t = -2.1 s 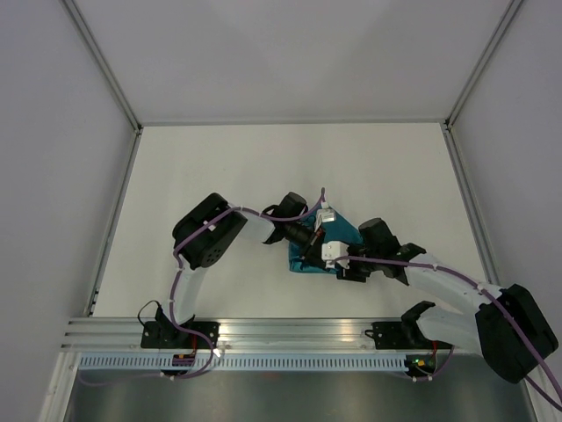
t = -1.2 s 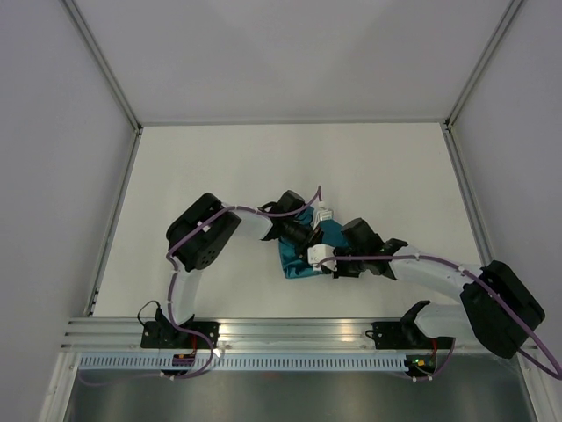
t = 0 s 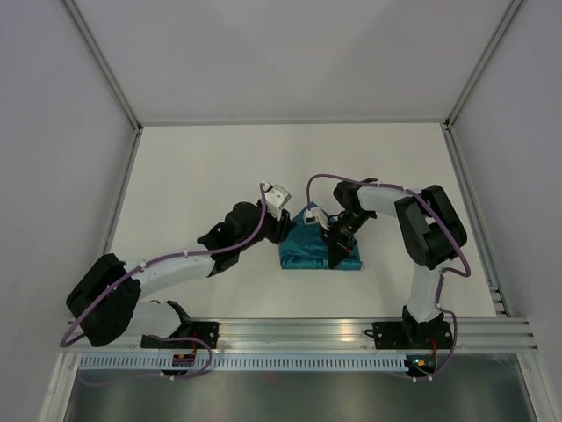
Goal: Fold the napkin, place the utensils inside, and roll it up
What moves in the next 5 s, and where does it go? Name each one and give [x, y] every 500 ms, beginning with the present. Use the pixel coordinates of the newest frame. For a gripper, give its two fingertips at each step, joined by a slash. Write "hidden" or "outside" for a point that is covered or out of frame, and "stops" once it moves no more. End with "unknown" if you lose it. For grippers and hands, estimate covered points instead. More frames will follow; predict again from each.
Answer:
robot's left gripper: [289, 216]/[296, 222] [310, 249]/[316, 263] [318, 259]/[321, 274] [326, 259]/[329, 274] [329, 268]/[329, 268] [330, 267]/[330, 267] [329, 263]/[329, 263] [328, 262]/[328, 262] [325, 262]/[325, 262] [324, 261]/[325, 263] [313, 231]/[317, 235]
robot's right gripper: [330, 266]/[330, 265] [329, 269]/[329, 268] [329, 269]/[329, 268] [329, 270]/[329, 269] [330, 269]/[330, 268] [334, 255]/[336, 249] [352, 238]/[356, 227] [338, 266]/[340, 248] [330, 270]/[330, 251] [330, 262]/[330, 260] [330, 263]/[330, 261]

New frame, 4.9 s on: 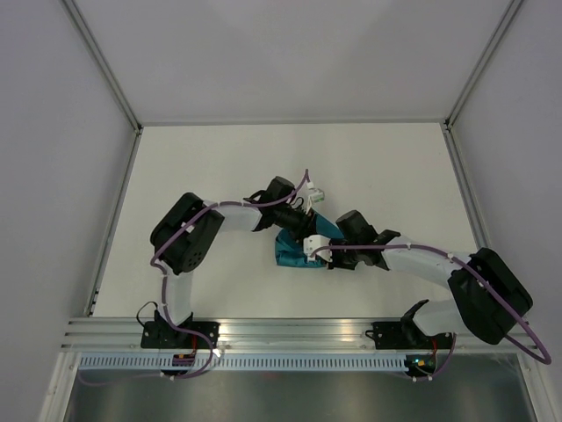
robot's left gripper: [319, 245]/[321, 248] [294, 213]/[301, 218] [299, 236]/[306, 245] [317, 244]/[323, 260] [321, 247]/[324, 262] [324, 255]/[325, 257] [324, 255]/[325, 257] [324, 254]/[324, 256] [325, 259]/[326, 260] [325, 260]/[326, 261] [320, 244]/[323, 248]
robot's right gripper: [330, 263]/[330, 261] [330, 260]/[330, 258] [330, 259]/[330, 257] [330, 258]/[330, 257] [330, 258]/[330, 257] [330, 259]/[330, 256] [344, 235]/[347, 226] [348, 250]/[352, 233] [330, 266]/[331, 247] [330, 260]/[330, 257] [329, 257]/[329, 255]

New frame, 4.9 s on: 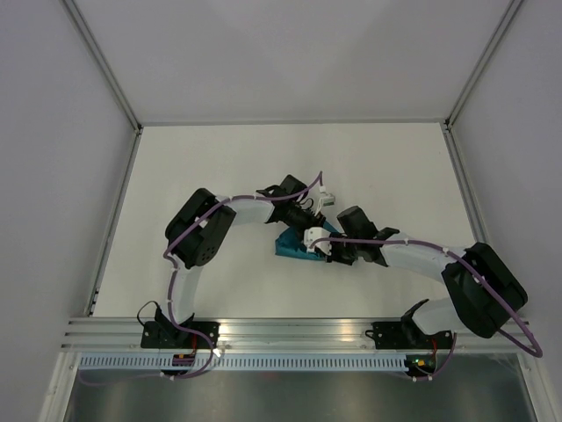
teal cloth napkin: [315, 243] [316, 241] [317, 242] [318, 245] [320, 247] [322, 247] [324, 248] stops
robot's left gripper: [322, 249]/[324, 252] [304, 216]/[309, 221] [307, 240]/[314, 251] [312, 244]/[317, 259] [322, 254]/[323, 260] [324, 257]/[325, 260] [325, 257]/[325, 259] [327, 260]/[327, 261] stops
robot's right gripper: [329, 257]/[329, 255] [330, 255]/[330, 253] [330, 254]/[330, 253] [331, 260]/[331, 260] [333, 262]/[333, 261] [336, 262]/[337, 257] [351, 238]/[355, 225] [343, 263]/[346, 244] [340, 259]/[343, 239] [339, 267]/[341, 247] [333, 271]/[334, 252]

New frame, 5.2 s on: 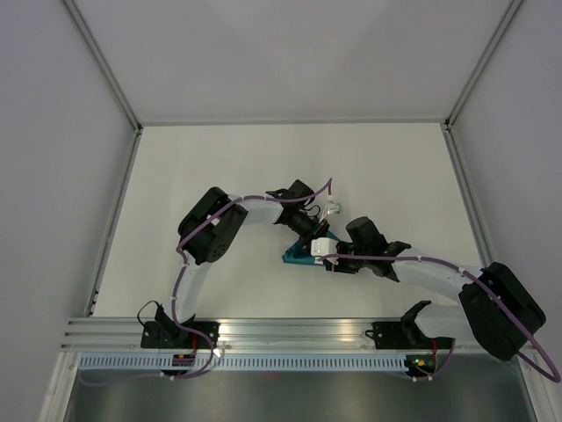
robot's left gripper: [326, 261]/[327, 263] [324, 256]/[326, 259] [302, 220]/[307, 225] [299, 232]/[306, 242] [317, 245]/[321, 261] [323, 242]/[326, 258] [325, 254]/[325, 255] [328, 253]/[328, 254] [331, 256]/[331, 257] stops
robot's right gripper: [333, 265]/[333, 255] [333, 261]/[333, 257] [333, 260]/[333, 256] [334, 257]/[334, 254] [333, 256]/[333, 254] [333, 256]/[333, 254] [333, 257]/[333, 253] [332, 255]/[334, 246] [345, 233]/[349, 221] [355, 246]/[359, 231] [342, 268]/[344, 249]

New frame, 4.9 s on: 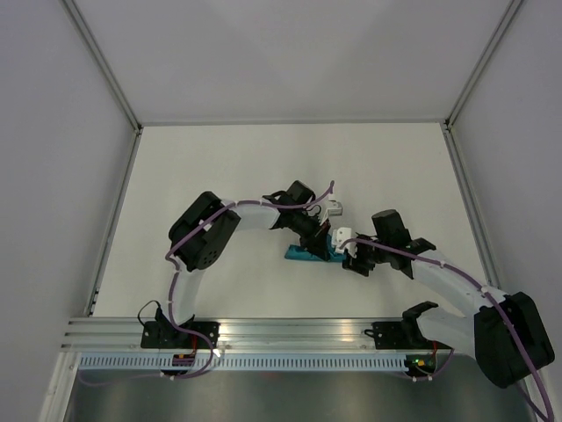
robot's left gripper: [328, 258]/[328, 259] [329, 262]/[329, 262] [327, 258]/[330, 264] [312, 237]/[317, 245] [307, 233]/[314, 243] [319, 240]/[325, 256] [326, 242]/[329, 257] [329, 250]/[329, 253] stops
robot's right gripper: [343, 267]/[345, 249] [337, 265]/[337, 252] [336, 263]/[336, 258] [337, 262]/[337, 257] [337, 255]/[336, 251] [337, 253]/[336, 251] [337, 253]/[336, 251] [338, 256]/[337, 249] [350, 224]/[352, 212] [365, 237]/[372, 219] [345, 255]/[349, 234]

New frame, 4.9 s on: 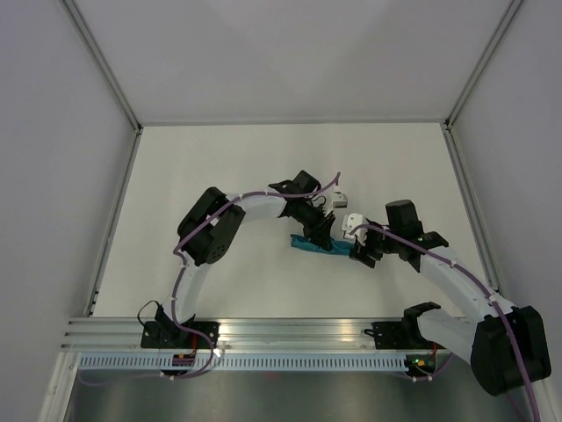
teal cloth napkin: [331, 246] [331, 248] [331, 249] [331, 244] [331, 238] [334, 225] [337, 202] [345, 186] [345, 181] [348, 181] [351, 182]
robot's left gripper: [330, 248]/[330, 250] [330, 249]/[331, 251] [329, 249]/[331, 253] [321, 235]/[325, 242] [305, 212]/[312, 219] [301, 216]/[309, 222] [301, 214]/[309, 220] [301, 217]/[309, 223] stops
robot's right gripper: [350, 256]/[354, 235] [337, 258]/[339, 237] [334, 259]/[335, 245] [332, 250]/[333, 244] [334, 244]/[335, 239] [331, 230]/[334, 227] [335, 208]/[339, 207] [343, 190]/[347, 190] [341, 182]/[347, 184] [345, 182]/[350, 184] [347, 183]/[351, 185]

